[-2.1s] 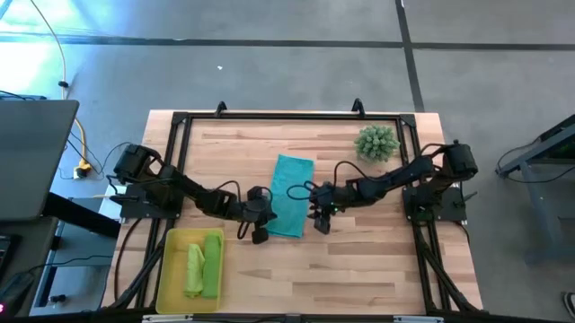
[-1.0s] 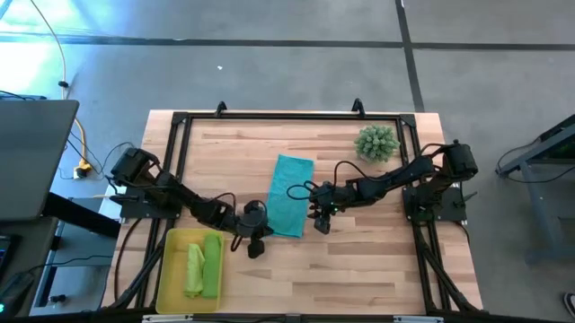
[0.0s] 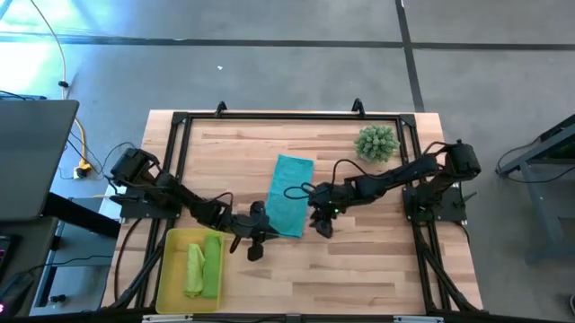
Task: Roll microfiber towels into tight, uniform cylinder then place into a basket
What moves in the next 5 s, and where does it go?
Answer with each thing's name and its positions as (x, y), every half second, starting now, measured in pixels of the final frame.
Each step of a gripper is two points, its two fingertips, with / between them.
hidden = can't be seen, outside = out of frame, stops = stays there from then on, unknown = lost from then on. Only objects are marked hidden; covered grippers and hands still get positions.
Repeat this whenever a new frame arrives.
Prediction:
robot's left gripper: (279, 233)/(279, 236) (277, 239)/(276, 247) (260, 232)/(259, 239) (258, 230)/(258, 237) (259, 233)/(258, 240) (258, 236)/(257, 243) stops
robot's right gripper: (308, 225)/(310, 218) (313, 253)/(309, 244) (308, 255)/(306, 246) (304, 247)/(303, 237) (291, 240)/(290, 230) (291, 235)/(290, 226) (294, 235)/(294, 227) (293, 231)/(293, 231) (295, 233)/(295, 233) (301, 235)/(301, 235) (307, 249)/(308, 239)

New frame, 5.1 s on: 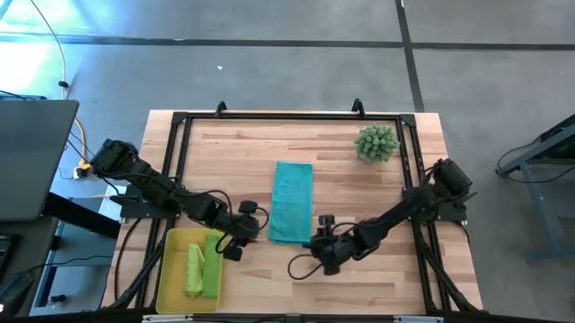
teal microfiber towel: (291, 203) (291, 203) (291, 203) (292, 206) (293, 207) (291, 210) (290, 213) (291, 217) (288, 215) (283, 213) (278, 212)
robot's left gripper: (259, 234)/(257, 241) (263, 231)/(261, 238) (262, 231)/(260, 238) (264, 230)/(262, 237) (272, 232)/(268, 242) (280, 241)/(275, 251) (280, 243)/(277, 250) (280, 248)/(279, 248) (279, 254)/(279, 255) (273, 245)/(273, 245) (270, 247)/(270, 247)
robot's right gripper: (312, 248)/(311, 238) (312, 238)/(308, 230) (309, 242)/(306, 235) (307, 239)/(307, 239) (307, 242)/(307, 242) (308, 244)/(308, 244) (306, 244)/(306, 244) (306, 250)/(306, 250) (303, 246)/(303, 246) (303, 239)/(303, 239) (303, 236)/(303, 236)

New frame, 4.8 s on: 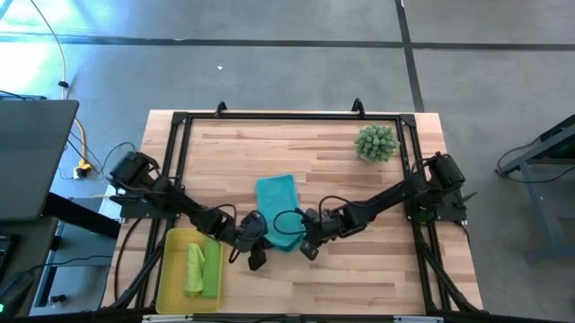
teal microfiber towel: (279, 213) (276, 210) (273, 207) (271, 205) (270, 205) stops
robot's left gripper: (273, 246)/(273, 246) (266, 246)/(266, 246) (267, 242)/(267, 242) (259, 238)/(259, 238) (258, 237)/(258, 237) (257, 237)/(257, 237) (254, 235)/(255, 238) (261, 243)/(261, 250) (263, 241)/(264, 246) (252, 231)/(253, 234) (257, 239)/(256, 246)
robot's right gripper: (303, 238)/(303, 238) (301, 230)/(301, 229) (300, 228)/(300, 228) (296, 232)/(298, 227) (285, 236)/(286, 232) (284, 240)/(286, 232) stops

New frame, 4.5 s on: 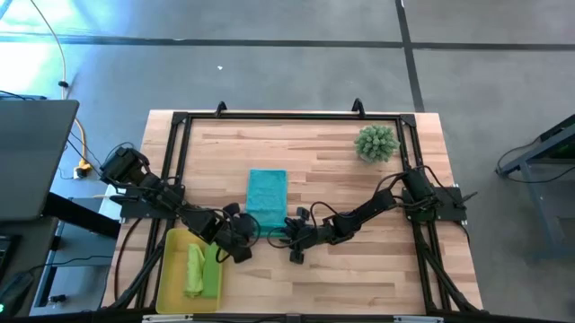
teal microfiber towel: (267, 203) (267, 203) (267, 203) (267, 203) (266, 205) (268, 216) (267, 213) (261, 204) stops
robot's left gripper: (252, 231)/(253, 234) (257, 239)/(256, 246) (255, 227)/(253, 238) (251, 228)/(251, 233) (251, 231)/(251, 231) (251, 243)/(251, 243) (244, 235)/(244, 236) (245, 229)/(245, 229) stops
robot's right gripper: (281, 241)/(282, 233) (281, 241)/(282, 233) (281, 241)/(282, 233) (282, 242)/(283, 234) (286, 237)/(286, 235) (283, 253)/(283, 253) (276, 246)/(276, 246) (278, 233)/(279, 231) (281, 248)/(279, 240) (275, 238)/(274, 230) (275, 235)/(273, 224)

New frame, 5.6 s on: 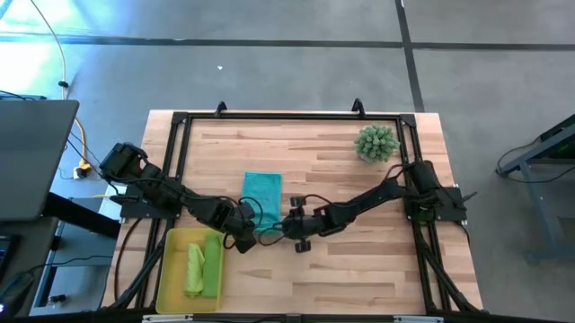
teal microfiber towel: (261, 204) (261, 204) (261, 204) (259, 205) (255, 209) (257, 215) (257, 215) (258, 215) (259, 205) (261, 192) (274, 179)
robot's left gripper: (245, 231)/(245, 231) (245, 231)/(245, 231) (245, 231)/(245, 231) (247, 237)/(247, 238) (236, 231)/(238, 235) (240, 242)/(239, 250) (253, 255)/(252, 263) (250, 241)/(251, 249) (247, 246)/(244, 253) (258, 219)/(256, 229) (266, 202)/(265, 212)
robot's right gripper: (285, 228)/(285, 220) (275, 242)/(274, 233) (274, 236)/(274, 224) (275, 232)/(275, 224) (278, 233)/(278, 233) (278, 242)/(278, 242) (276, 244)/(276, 243) (275, 244)/(276, 244) (273, 238)/(273, 238) (276, 217)/(276, 217) (299, 197)/(299, 196)

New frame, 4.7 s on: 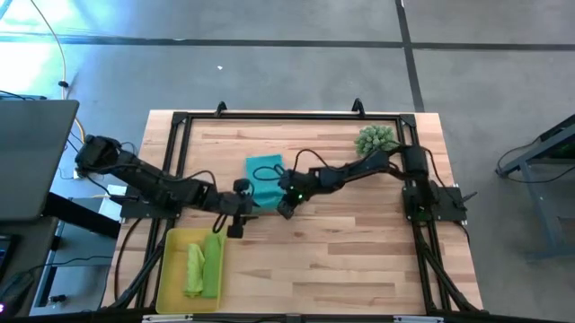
teal microfiber towel: (266, 184) (279, 176) (282, 174) (284, 175) (287, 187) stops
robot's left gripper: (260, 208)/(259, 218) (271, 203)/(270, 212) (270, 192)/(270, 201) (271, 200)/(271, 201) (267, 206)/(267, 206) (268, 203)/(268, 203) (268, 203)/(268, 203) (268, 202)/(268, 202) (268, 203)/(268, 203) (268, 206)/(268, 207) (265, 207)/(266, 211)
robot's right gripper: (284, 206)/(284, 205) (299, 196)/(299, 196) (298, 196)/(298, 195) (297, 196)/(297, 195) (295, 211)/(295, 211) (296, 210)/(296, 209) (301, 204)/(302, 197) (296, 214)/(296, 205) (300, 210)/(300, 199) (303, 207)/(303, 199) (305, 210)/(305, 210)

